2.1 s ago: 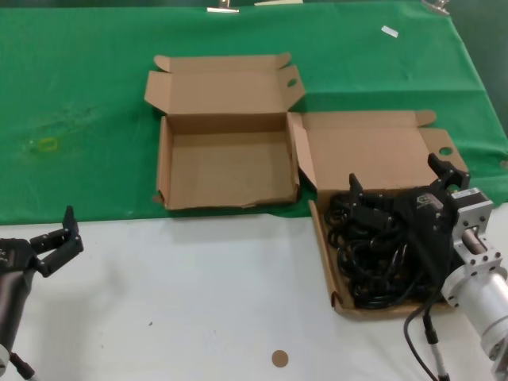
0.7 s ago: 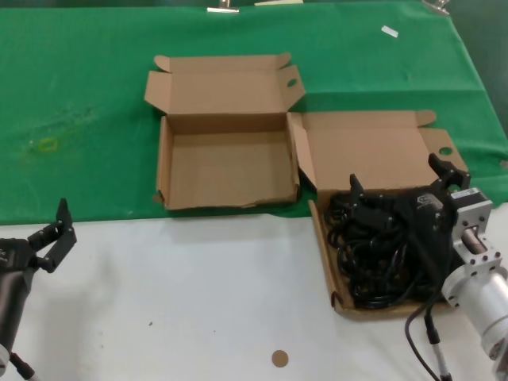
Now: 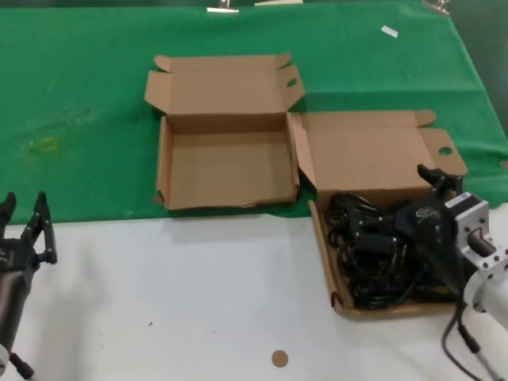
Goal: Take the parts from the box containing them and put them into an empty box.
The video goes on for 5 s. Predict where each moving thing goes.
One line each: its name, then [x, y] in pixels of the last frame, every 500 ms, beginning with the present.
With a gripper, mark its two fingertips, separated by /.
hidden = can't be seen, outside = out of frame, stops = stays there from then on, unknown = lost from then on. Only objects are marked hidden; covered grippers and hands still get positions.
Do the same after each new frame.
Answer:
bundled black power cord: [392, 244] [392, 244] [392, 244] [392, 244] [392, 244] [390, 241] [389, 238] [386, 226] [366, 191] [311, 158] [253, 151]
robot's left gripper: [13, 200]/[47, 198] [25, 197]/[36, 197] stops
robot's right gripper: [353, 207]/[421, 170] [373, 229]/[423, 168] [414, 260]/[435, 183] [431, 278]/[431, 199] [423, 268]/[422, 203] [417, 255]/[416, 209] [415, 239]/[415, 222] [418, 216]/[418, 208] [400, 175]/[400, 169] [340, 140]/[340, 133] [268, 135]/[268, 129]

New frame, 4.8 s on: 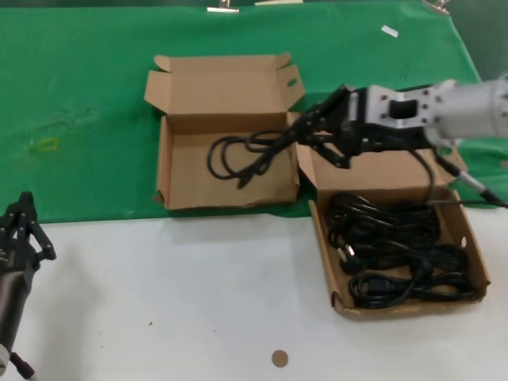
bundled black power cord: [267, 152] [232, 150] [216, 156] [224, 160] stops
robot's left gripper: [28, 197]/[33, 197] [28, 197]/[33, 197] [28, 197]/[33, 197] [28, 197]/[33, 197] [26, 197]/[35, 197] [15, 199]/[45, 197] outside/[58, 200] outside/[69, 205] outside/[72, 207] stops
robot's right gripper: [294, 137]/[294, 130] [245, 134]/[245, 128] [236, 135]/[237, 129] [240, 138]/[242, 123] [236, 151]/[243, 115] [236, 166]/[262, 113] [252, 173]/[298, 120] [285, 175]/[345, 134] [332, 179]/[403, 153] [357, 181]/[432, 162] [357, 181]/[432, 162]

